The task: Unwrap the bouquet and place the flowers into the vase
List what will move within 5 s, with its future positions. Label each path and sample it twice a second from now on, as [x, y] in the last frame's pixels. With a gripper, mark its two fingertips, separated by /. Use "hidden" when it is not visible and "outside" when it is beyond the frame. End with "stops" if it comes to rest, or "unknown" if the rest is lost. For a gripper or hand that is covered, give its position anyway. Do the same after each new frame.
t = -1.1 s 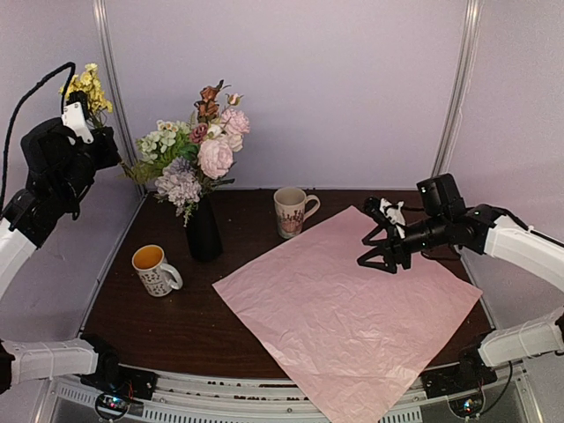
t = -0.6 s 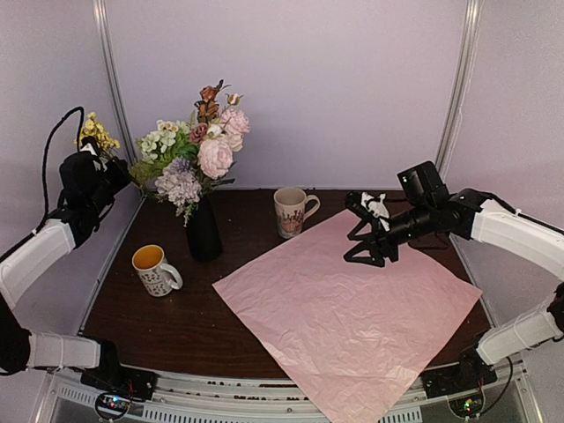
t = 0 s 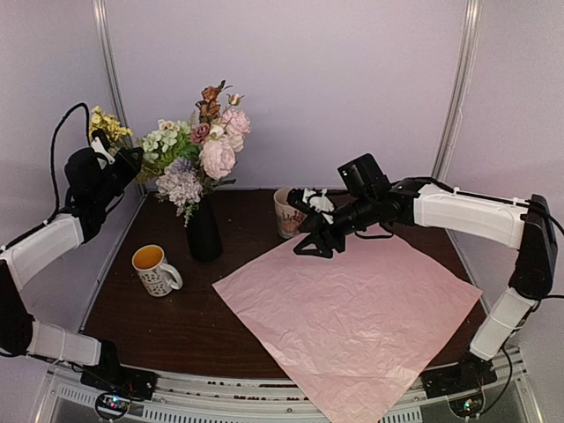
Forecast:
yellow flower sprig: [120, 146] [130, 149] [134, 150] [133, 144] [139, 150] [150, 151] [155, 155] [153, 155] [150, 156] stops
robot's left gripper: [141, 151]/[142, 151] [151, 159]/[152, 158] [154, 163]/[155, 162] [151, 153]/[152, 152] [161, 166]/[161, 165] [168, 166]/[169, 165] [174, 171]/[175, 171] [174, 172]/[175, 171] [170, 190]/[180, 185] [158, 169]/[171, 162] [143, 171]/[160, 161]
robot's right gripper: [296, 251]/[300, 231] [267, 230]/[274, 212] [247, 229]/[255, 212] [235, 221]/[244, 200] [222, 233]/[229, 211] [210, 222]/[219, 197] [205, 216]/[213, 194] [203, 215]/[211, 194] [202, 217]/[211, 193] [205, 221]/[214, 196] [215, 235]/[224, 202]

